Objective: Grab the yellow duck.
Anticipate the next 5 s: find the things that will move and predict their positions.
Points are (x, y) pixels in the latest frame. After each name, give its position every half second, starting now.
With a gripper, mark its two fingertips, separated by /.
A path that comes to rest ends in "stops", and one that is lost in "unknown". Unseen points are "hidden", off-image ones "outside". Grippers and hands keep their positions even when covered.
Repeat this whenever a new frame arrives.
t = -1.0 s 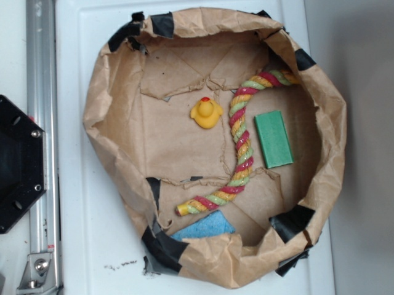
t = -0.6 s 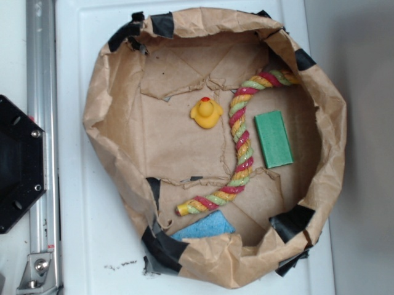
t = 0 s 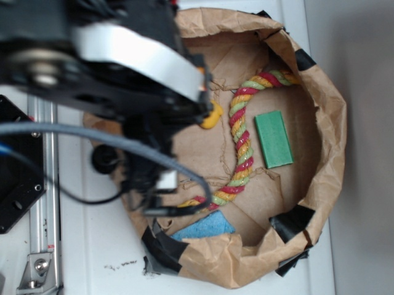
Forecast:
black robot gripper: (139, 106)/(198, 97) (170, 114)/(222, 105) (163, 112)/(214, 103) (167, 116)/(217, 107) (179, 120)/(228, 112) (186, 121)/(233, 114) (190, 117)/(234, 109) (188, 119)/(231, 112) (188, 122)/(228, 115) (192, 121)/(222, 115) (203, 113)/(230, 108)

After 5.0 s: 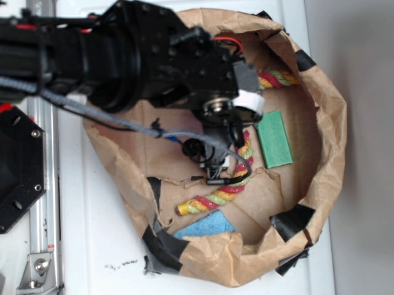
yellow rubber duck: hidden (199, 113) (195, 117) hidden (190, 122) (191, 122) hidden hidden hidden hidden hidden
black robot gripper: (203, 113)/(230, 108) (216, 97)/(233, 93) (200, 98)/(219, 94) (163, 101)/(194, 94) (138, 100)/(187, 90) (148, 115)/(198, 105) (166, 125)/(215, 115) (176, 117)/(214, 109) (186, 110)/(213, 104) (191, 102)/(221, 95) (196, 93)/(229, 86)

